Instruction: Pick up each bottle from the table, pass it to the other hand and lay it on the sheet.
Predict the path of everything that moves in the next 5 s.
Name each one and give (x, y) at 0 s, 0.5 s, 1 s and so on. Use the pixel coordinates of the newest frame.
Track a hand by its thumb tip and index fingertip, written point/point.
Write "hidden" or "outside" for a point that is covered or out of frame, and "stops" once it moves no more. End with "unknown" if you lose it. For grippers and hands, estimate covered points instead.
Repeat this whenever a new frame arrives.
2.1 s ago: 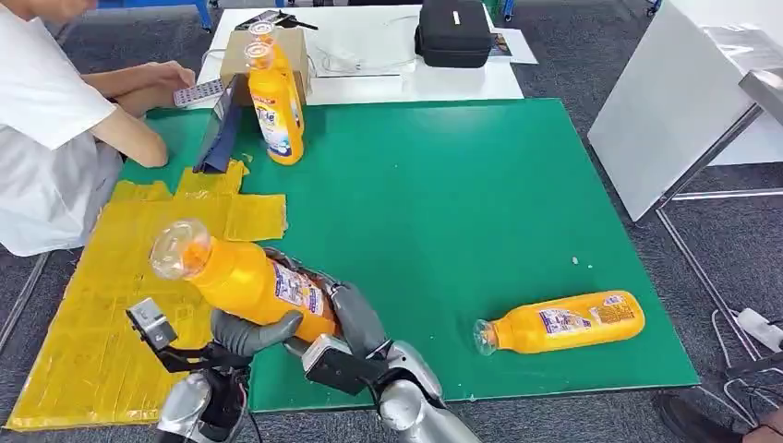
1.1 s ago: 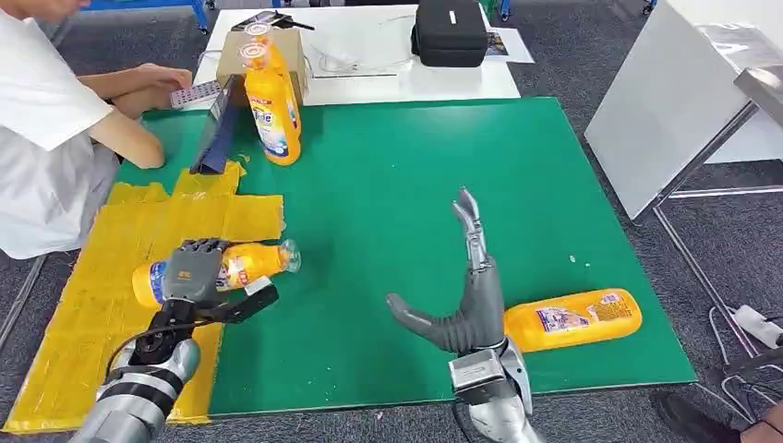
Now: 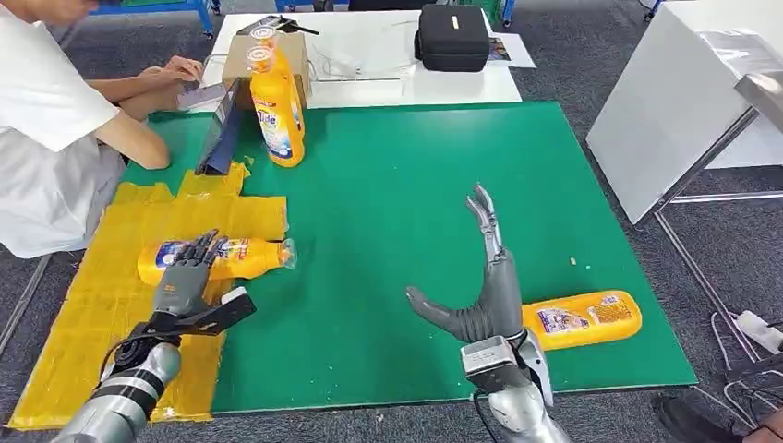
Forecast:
orange detergent bottle: (213, 259) (220, 268) (219, 267) (219, 267) (219, 267) (219, 268) (220, 262) (224, 234) (241, 187) (270, 141) (281, 137)
orange detergent bottle: (564, 322) (564, 322) (564, 322) (564, 322) (564, 322) (564, 322) (562, 321) (555, 318) (552, 313) (557, 309) (530, 282)
left robot hand: (236, 280)/(225, 236) (259, 307)/(237, 246) (268, 301)/(224, 231) (281, 296)/(234, 221) (292, 288)/(244, 210) (299, 277)/(252, 201) (304, 283)/(257, 202) (306, 284)/(259, 201) (307, 281)/(261, 198) (307, 276)/(261, 193) (318, 287)/(277, 201)
right robot hand: (407, 290)/(478, 185) (401, 296)/(461, 190) (433, 321)/(434, 242) (523, 329)/(513, 250) (602, 344)/(581, 264) (625, 376)/(600, 293) (604, 363)/(596, 292) (582, 341)/(581, 277) (573, 327)/(571, 273) (583, 327)/(576, 282) (555, 312)/(558, 262)
human hand on the left: (179, 88)/(186, 97) (179, 88)/(186, 97) (179, 88)/(186, 97) (178, 87)/(185, 97) (178, 86)/(186, 95) (160, 85)/(165, 89) (93, 100)/(82, 99) (155, 162)/(164, 189) (217, 179)/(242, 211) (259, 148)/(290, 161) (230, 122)/(253, 132)

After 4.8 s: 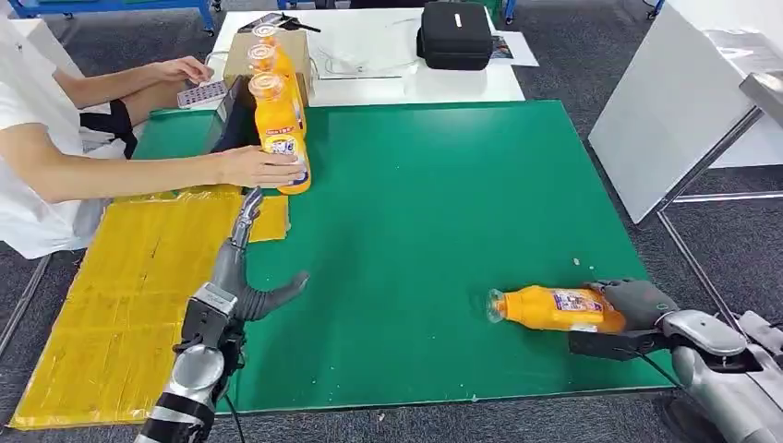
orange detergent bottle: (563, 308) (482, 244) (509, 220) (420, 254) (368, 262) (353, 260) (338, 266) (320, 274) (301, 260) (281, 246) (255, 241)
left robot hand: (307, 274)/(261, 192) (335, 307)/(301, 214) (349, 318)/(321, 219) (347, 315)/(319, 210) (358, 315)/(325, 216) (365, 315)/(329, 219) (362, 312)/(342, 218) (351, 307)/(341, 235) (326, 291)/(319, 221) (301, 275)/(297, 207) (288, 263)/(288, 210)
right robot hand: (590, 328)/(585, 284) (503, 288)/(517, 230) (488, 261)/(538, 215) (411, 297)/(446, 246) (373, 313)/(393, 250) (362, 315)/(378, 247) (360, 320)/(363, 247) (349, 326)/(347, 249) (380, 313)/(420, 228) (410, 300)/(492, 206) (453, 293)/(554, 191)
human hand on the left: (267, 147)/(298, 158) (174, 86)/(185, 94) outside (174, 87)/(181, 97) stops

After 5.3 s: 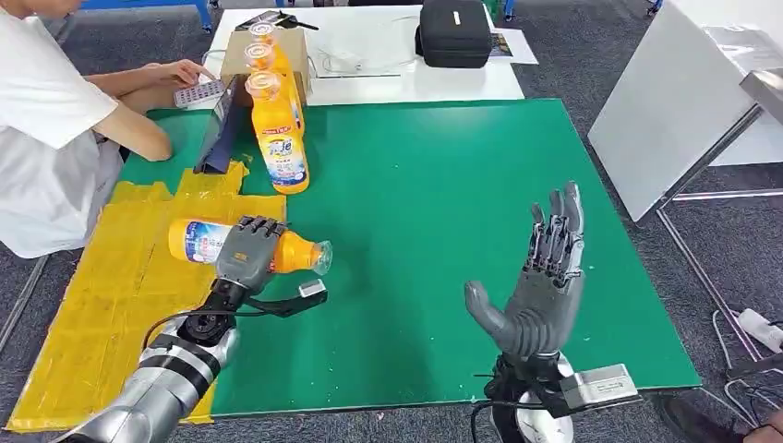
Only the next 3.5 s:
orange detergent bottle: (246, 247) (242, 263) (248, 244) (253, 245) (257, 251) (261, 257) (248, 182) (242, 147)
left robot hand: (279, 266)/(283, 224) (272, 280)/(278, 239) (272, 273)/(274, 222) (274, 286)/(265, 222) (277, 303)/(255, 225) (280, 321)/(245, 228) (296, 350)/(275, 257) (302, 348)/(275, 261)
right robot hand: (471, 285)/(573, 182) (469, 286)/(560, 181) (458, 287)/(549, 182) (461, 295)/(550, 197) (467, 305)/(555, 215) (472, 314)/(559, 233) (476, 327)/(554, 250) (472, 327)/(546, 255)
human hand on the left: (172, 87)/(180, 97) (174, 87)/(181, 97) (177, 84)/(187, 90) (190, 127)/(195, 139) (205, 181)/(204, 203) (220, 235)/(213, 267) (206, 164)/(237, 204) (232, 157)/(268, 180)

